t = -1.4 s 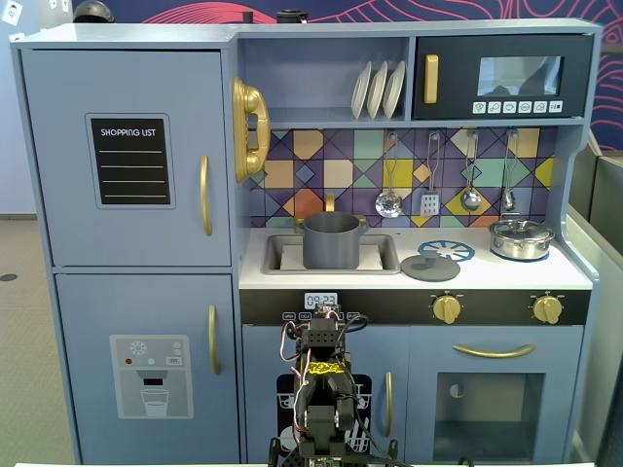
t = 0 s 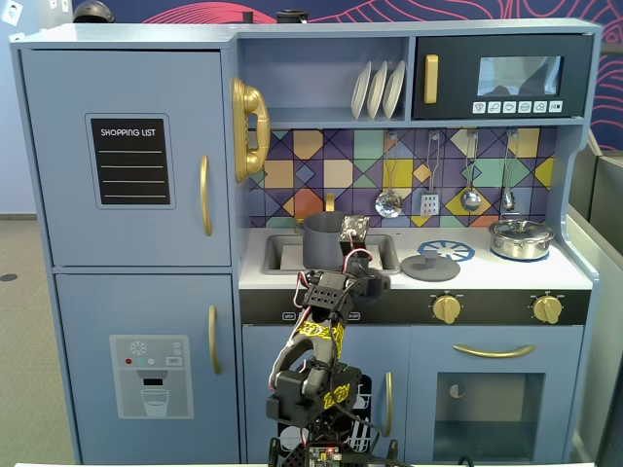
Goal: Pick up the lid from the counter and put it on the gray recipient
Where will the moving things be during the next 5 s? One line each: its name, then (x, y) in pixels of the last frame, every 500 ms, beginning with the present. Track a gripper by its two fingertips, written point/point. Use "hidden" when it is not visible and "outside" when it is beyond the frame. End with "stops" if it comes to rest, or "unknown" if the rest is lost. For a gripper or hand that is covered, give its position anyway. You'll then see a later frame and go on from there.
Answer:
gray pot lid: (430, 267) (430, 267) (430, 267) (430, 267) (430, 267) (432, 267) (420, 243) (376, 217) (342, 215) (335, 219) (334, 219)
black robot gripper: (366, 274)/(372, 275) (398, 270)/(404, 270) (417, 269)/(426, 270) (422, 262)/(443, 265) (425, 259)/(447, 261) (428, 258)/(443, 259) (416, 233)/(427, 234) (370, 207)/(381, 209) (336, 205)/(347, 206) (329, 209)/(340, 209) (328, 210)/(341, 210)

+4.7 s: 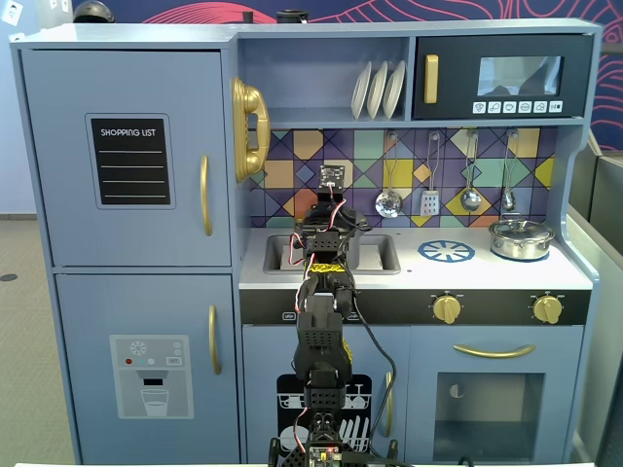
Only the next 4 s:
black robot gripper: (329, 209)/(340, 209) (327, 211)/(342, 211) (325, 212)/(344, 213) (323, 227)/(344, 228) (324, 262)/(339, 263) (325, 297)/(334, 297) (324, 318)/(331, 318) (323, 329)/(329, 329) (322, 332)/(328, 332)

